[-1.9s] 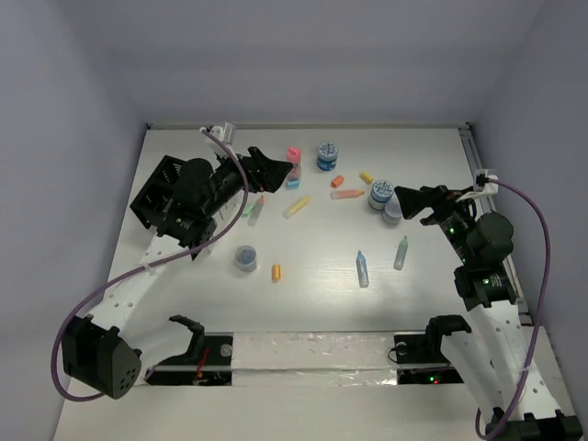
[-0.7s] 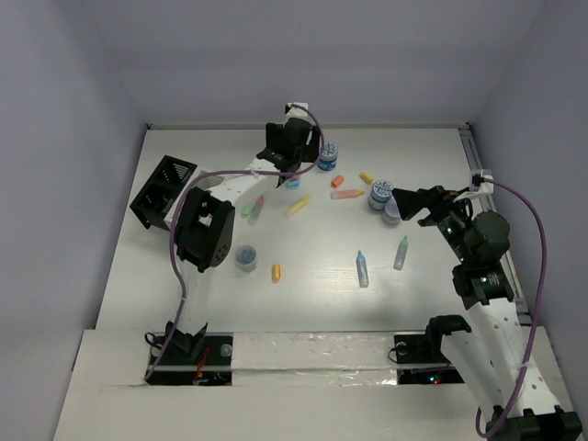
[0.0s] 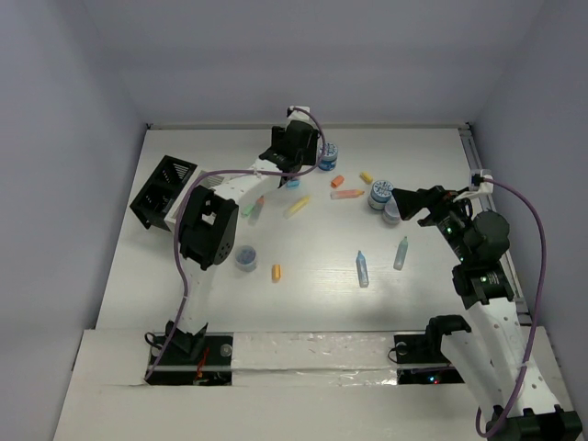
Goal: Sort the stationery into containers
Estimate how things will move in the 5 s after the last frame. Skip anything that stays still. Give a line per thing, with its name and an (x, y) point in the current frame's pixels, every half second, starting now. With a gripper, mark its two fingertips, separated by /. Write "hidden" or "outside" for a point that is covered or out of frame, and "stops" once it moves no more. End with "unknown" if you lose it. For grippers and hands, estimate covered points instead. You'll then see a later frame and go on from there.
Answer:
pink-capped bottle: (293, 164) hidden hidden hidden (174, 169) (174, 172) stops
left gripper: (275, 134)/(315, 137) (281, 152)/(305, 154) (239, 121)/(262, 124) (202, 115)/(224, 119) (173, 144)/(194, 150) (160, 160)/(181, 166) (153, 159)/(183, 166) (154, 151)/(199, 159) (203, 173)/(234, 174) (225, 235)/(258, 242) (232, 254)/(260, 257)

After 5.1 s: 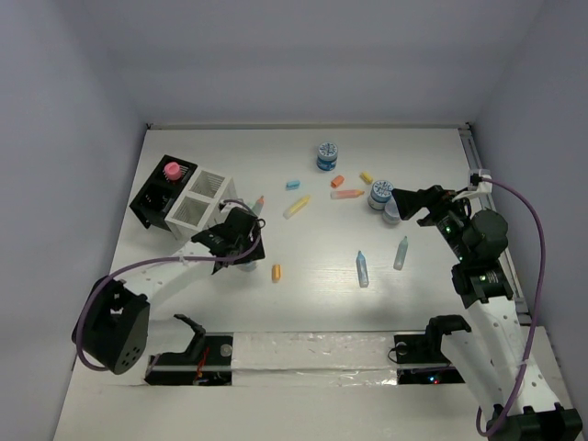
small clear jar: (245, 258) (243, 231) hidden hidden hidden hidden hidden hidden (163, 205) stops
left gripper: (232, 256)/(259, 257) (231, 227)/(256, 232) (138, 175)/(164, 185) (139, 183)/(164, 192) (143, 189)/(167, 198) (140, 189)/(169, 198) (111, 176)/(163, 185) (219, 147)/(250, 142) (324, 179)/(372, 187) (370, 184)/(414, 197) (376, 200)/(412, 210)
right gripper: (391, 189)/(402, 220) (391, 189)/(402, 220) (390, 192)/(401, 222) (389, 192)/(401, 222) (389, 192)/(401, 222) (390, 191)/(401, 221) (390, 192)/(401, 221) (393, 191)/(400, 215) (423, 179)/(422, 207) (444, 163)/(440, 197) (436, 166)/(435, 201)

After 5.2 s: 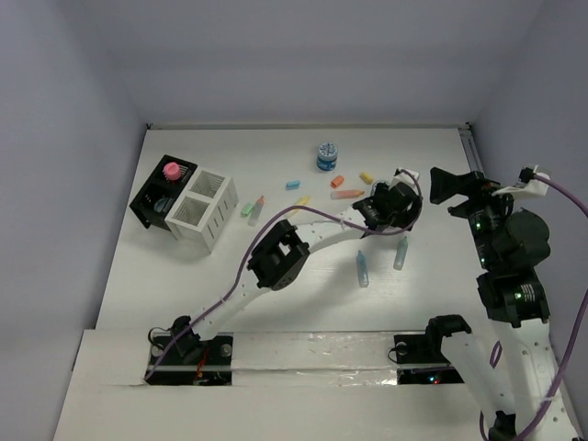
left gripper: (379, 208)/(412, 217) (381, 208)/(407, 216) (385, 212)/(408, 221) (283, 183)/(310, 198) (180, 153)/(212, 174) (155, 162)/(185, 179) (149, 180)/(175, 193) (132, 188)/(167, 194) (126, 181)/(172, 189) (217, 188)/(211, 222) (236, 216)/(224, 253)
right gripper: (433, 168)/(433, 203) (416, 175)/(423, 208) (413, 175)/(421, 209) (398, 188)/(409, 218) (382, 201)/(397, 227) (377, 204)/(393, 229) (376, 205)/(391, 229) (375, 205)/(390, 228) (375, 206)/(391, 226) (376, 206)/(396, 217) (365, 197)/(387, 202)

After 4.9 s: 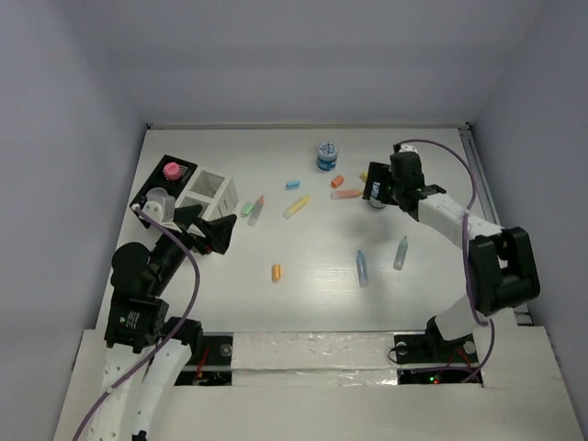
blue jar with patterned lid: (380, 194) (380, 194) (380, 194) (357, 177) (278, 174) (219, 187) (192, 200) (189, 204) (191, 211) (193, 220) (193, 220)
left gripper: (235, 216)/(223, 252) (236, 217)/(224, 254) (235, 216)/(224, 253) (229, 214)/(221, 249) (213, 212)/(211, 249) (205, 212)/(205, 250) stops
right gripper: (365, 198)/(387, 203) (364, 196)/(387, 200) (366, 192)/(389, 196) (349, 178)/(369, 182) (275, 174)/(293, 182) (217, 185)/(236, 195) (191, 197)/(208, 207) (186, 201)/(202, 212) (199, 193)/(213, 205) (224, 176)/(239, 190) (310, 149)/(349, 149)

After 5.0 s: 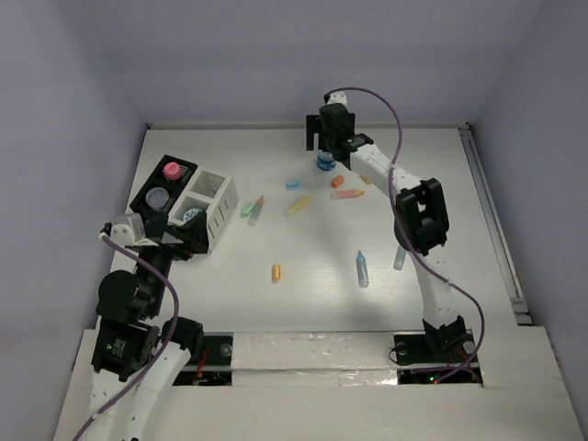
blue jar with patterned lid: (327, 156) (327, 156) (327, 156) (327, 156) (327, 152) (298, 151) (226, 171) (195, 199) (190, 207) stops
left gripper: (205, 212)/(206, 252) (205, 212)/(206, 252) (205, 212)/(206, 252) (205, 212)/(206, 252) (205, 212)/(206, 251) (203, 210)/(205, 249) (194, 208)/(200, 246) (185, 208)/(194, 243) (183, 208)/(193, 243) (186, 207)/(195, 242) (195, 207)/(201, 242)
right gripper: (310, 149)/(349, 149) (310, 158)/(346, 156) (311, 156)/(346, 155) (314, 159)/(343, 158) (317, 158)/(340, 157) (290, 157)/(310, 160) (220, 172)/(237, 186) (191, 198)/(208, 212) (185, 200)/(201, 219) (197, 198)/(212, 222) (240, 202)/(254, 224)

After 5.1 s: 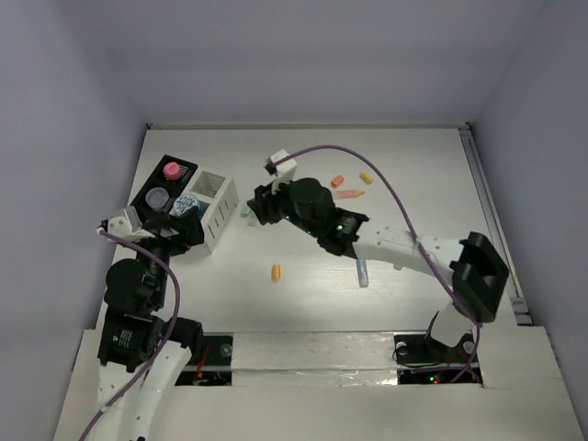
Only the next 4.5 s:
left gripper: (197, 207)/(202, 242) (219, 204)/(238, 229) (222, 206)/(259, 222) (222, 208)/(261, 222) (220, 209)/(262, 222) (226, 210)/(267, 226) (247, 214)/(282, 236) (268, 207)/(301, 230) (277, 200)/(309, 220) (288, 205)/(307, 215)
right gripper: (249, 203)/(263, 224) (310, 227)/(324, 234) (305, 226)/(321, 226) (288, 213)/(304, 213) (286, 207)/(302, 206) (292, 207)/(301, 206) (298, 199)/(306, 206) (298, 199)/(307, 209) stops

